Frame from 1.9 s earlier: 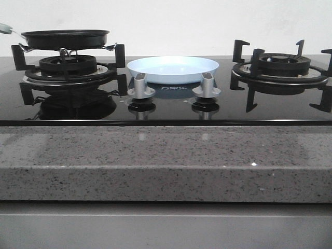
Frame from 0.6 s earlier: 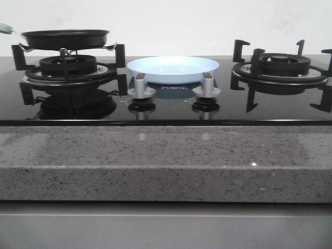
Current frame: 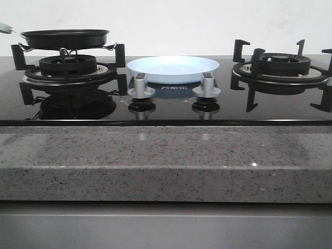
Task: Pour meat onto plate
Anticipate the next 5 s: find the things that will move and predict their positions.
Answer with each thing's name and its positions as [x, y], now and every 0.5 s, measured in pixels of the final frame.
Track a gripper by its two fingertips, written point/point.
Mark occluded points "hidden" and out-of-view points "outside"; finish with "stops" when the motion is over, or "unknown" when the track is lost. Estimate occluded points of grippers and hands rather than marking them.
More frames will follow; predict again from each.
light blue plate: [173, 70] [173, 70] [173, 70] [173, 70] [173, 70] [173, 70] [173, 70] [173, 70] [173, 70] [173, 70] [176, 45]
robot's right gripper: outside outside outside outside outside outside/[273, 2] [202, 41]/[226, 43] [203, 50]/[226, 52] [204, 61]/[223, 63] [210, 67]/[218, 68] [214, 50]/[215, 50]

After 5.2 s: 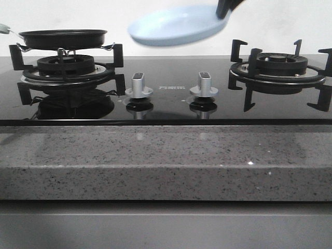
light blue plate: [179, 26] [195, 27] [196, 30] [193, 34] stops
robot's left gripper: outside outside outside outside outside outside outside outside outside outside outside/[1, 14]
robot's right gripper: [221, 15]/[222, 15] [247, 10]/[249, 10] [269, 46]/[271, 46] [256, 34]/[258, 35] stops

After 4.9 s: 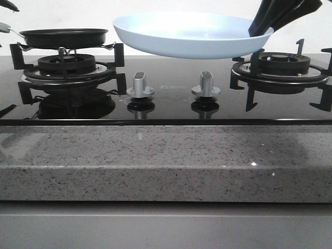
black frying pan: [63, 39] [64, 37] [66, 32] [70, 11] hidden hidden [172, 1] [174, 2] [176, 2] [174, 0] hidden
brown meat slices: hidden hidden [70, 29] [71, 9] hidden hidden [183, 2] [187, 13] [191, 23] [192, 30] [192, 32]
robot's left gripper: outside/[1, 13] outside outside outside outside outside outside outside outside outside outside

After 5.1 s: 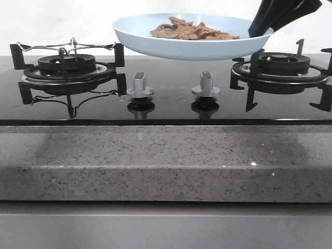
black frying pan: hidden hidden hidden [65, 20] [66, 31] [66, 34] [66, 37] stops
robot's right gripper: [256, 33]/[258, 34] [256, 33]/[258, 34] [256, 33]/[258, 34] [256, 33]/[258, 34] [256, 34]/[258, 35] [256, 34]/[258, 35] [256, 34]/[258, 35] [256, 34]/[258, 35] [256, 34]/[258, 35] [256, 34]/[258, 35] [250, 22]/[251, 23]

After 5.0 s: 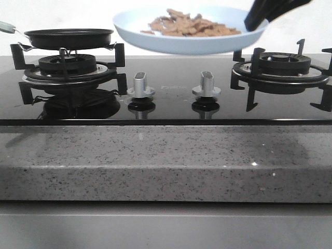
light blue plate: [190, 31] [176, 39] [172, 70] [172, 73] stops
brown meat slices: [190, 26] [178, 38] [174, 70] [172, 71] stops
robot's right gripper: [250, 23]/[252, 24] [221, 26]/[222, 26] [212, 59]/[213, 59] [211, 58]/[221, 60] [228, 8]/[248, 11] outside outside stops

